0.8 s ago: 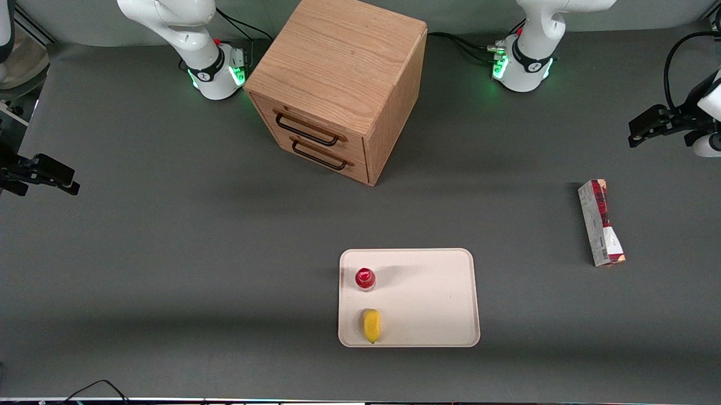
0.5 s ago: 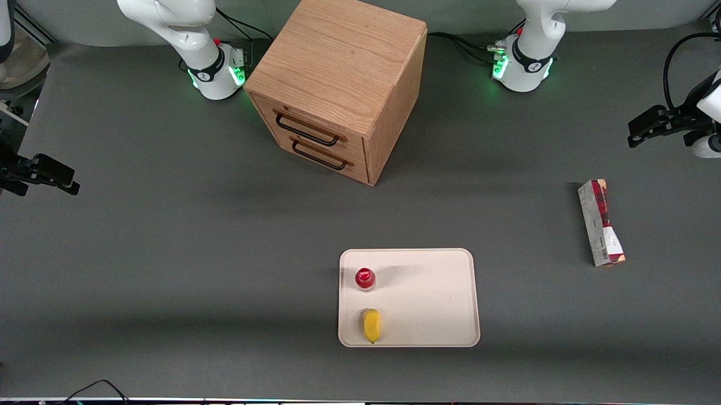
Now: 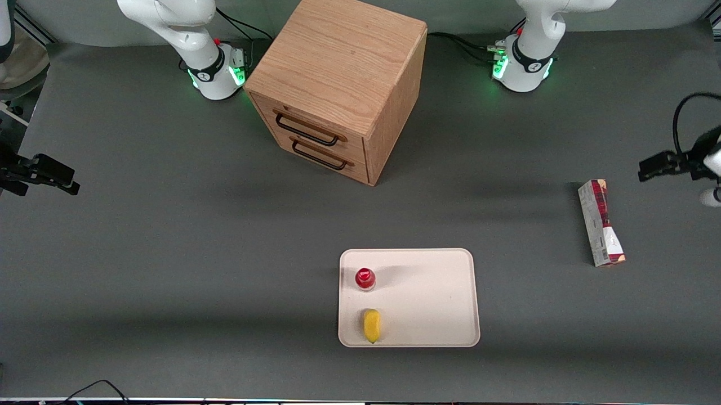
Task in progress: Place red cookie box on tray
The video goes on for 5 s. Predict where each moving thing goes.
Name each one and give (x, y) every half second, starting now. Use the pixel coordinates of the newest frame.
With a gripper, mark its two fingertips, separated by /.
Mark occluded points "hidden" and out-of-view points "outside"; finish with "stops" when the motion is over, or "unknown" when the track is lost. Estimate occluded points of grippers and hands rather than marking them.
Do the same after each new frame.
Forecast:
red cookie box: (602, 223) (602, 223) (602, 223) (602, 223) (605, 233) (608, 246) (585, 262) (521, 282) (480, 292) (466, 291) (465, 294)
gripper: (641, 178)/(690, 177) (619, 219)/(658, 216) (584, 223)/(617, 219) (587, 222)/(607, 220) (597, 224)/(599, 224) (611, 241)/(613, 241) (574, 262)/(576, 262) (504, 291)/(506, 291) (467, 290)/(469, 290) (462, 289)/(464, 289) (458, 291)/(482, 290)

